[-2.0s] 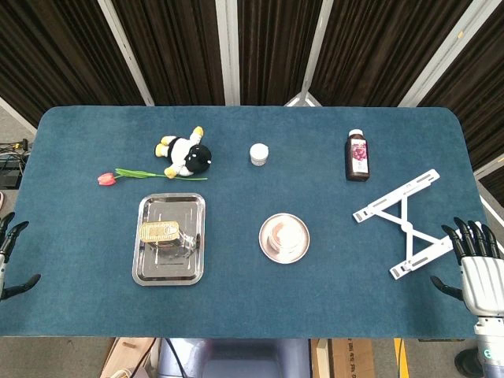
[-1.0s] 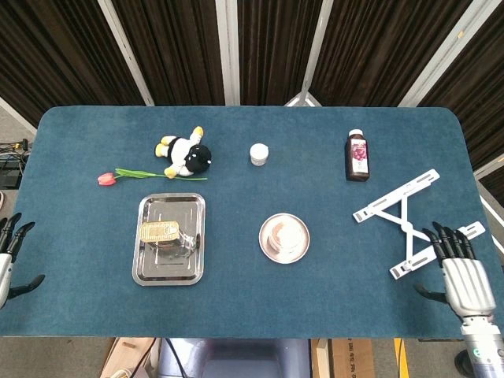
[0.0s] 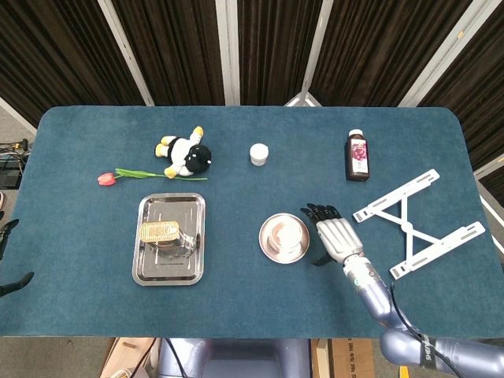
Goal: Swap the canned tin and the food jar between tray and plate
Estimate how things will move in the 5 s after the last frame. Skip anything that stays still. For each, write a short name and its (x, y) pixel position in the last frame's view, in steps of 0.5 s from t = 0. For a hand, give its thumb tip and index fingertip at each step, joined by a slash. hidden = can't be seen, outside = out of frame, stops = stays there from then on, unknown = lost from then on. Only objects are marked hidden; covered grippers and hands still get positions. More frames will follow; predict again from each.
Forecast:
round clear food jar with orange contents: (285, 236) (285, 236) (281, 232) (261, 225) (231, 223) (226, 222) stops
rectangular gold tin can: (161, 234) (161, 234) (161, 234) (161, 234) (161, 234) (161, 234) (161, 234) (161, 234) (161, 234) (162, 233) (179, 236)
left robot hand: (33, 272)/(18, 220) (29, 271)/(12, 218) (28, 270)/(9, 218) (22, 268)/(2, 217) (10, 266)/(0, 217) (13, 266)/(0, 215) (66, 262)/(57, 208) (123, 250)/(125, 196) (155, 252)/(163, 209) (164, 247)/(173, 217) (180, 249)/(190, 219)
right robot hand: (313, 263)/(301, 209) (297, 254)/(286, 210) (287, 250)/(280, 212) (267, 242)/(260, 204) (238, 240)/(229, 203) (251, 232)/(237, 180) (330, 249)/(321, 192) (384, 289)/(384, 231) (391, 289)/(395, 233) (394, 289)/(399, 230) (396, 287)/(403, 229)

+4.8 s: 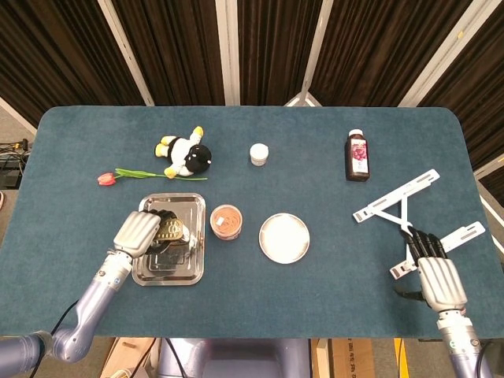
round clear food jar with orange contents: (226, 222) (226, 222) (226, 222) (226, 222) (226, 222) (226, 222) (226, 222) (226, 222) (226, 222) (225, 220) (202, 217)
rectangular gold tin can: (165, 232) (200, 241) (231, 251) (240, 254) stops
left robot hand: (168, 245)/(176, 216) (199, 255)/(212, 225) (229, 265)/(241, 234) (230, 274)/(246, 235) (234, 272)/(252, 225) (231, 250)/(244, 200) (213, 233)/(219, 182) (216, 241)/(222, 191) (221, 244)/(233, 200) (224, 239)/(237, 202) (202, 235)/(213, 198)
right robot hand: (395, 289)/(400, 230) (397, 283)/(407, 228) (401, 281)/(413, 226) stops

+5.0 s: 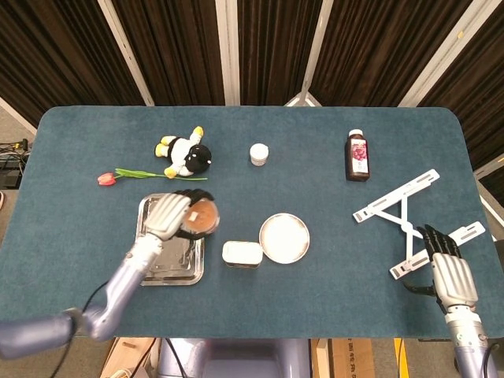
round clear food jar with orange contents: (202, 217) (174, 232) stops
rectangular gold tin can: (243, 254) (243, 254) (243, 254) (243, 254) (243, 254) (243, 254) (241, 253) (247, 243) (263, 229) (288, 226) (290, 234)
left robot hand: (202, 235)/(213, 198) (176, 249)/(187, 210) (135, 244)/(133, 194) (100, 249)/(91, 195) (75, 261)/(66, 211) (69, 259)/(57, 209) (67, 258)/(53, 208) (64, 256)/(49, 207) stops
right robot hand: (404, 283)/(417, 228) (402, 282)/(416, 228) (373, 290)/(374, 232) (333, 294)/(324, 235) (284, 290)/(271, 235) (259, 276)/(250, 236) (247, 267)/(244, 236) (251, 257)/(251, 227) (267, 243)/(268, 214) (288, 238)/(293, 211) (293, 245)/(297, 213)

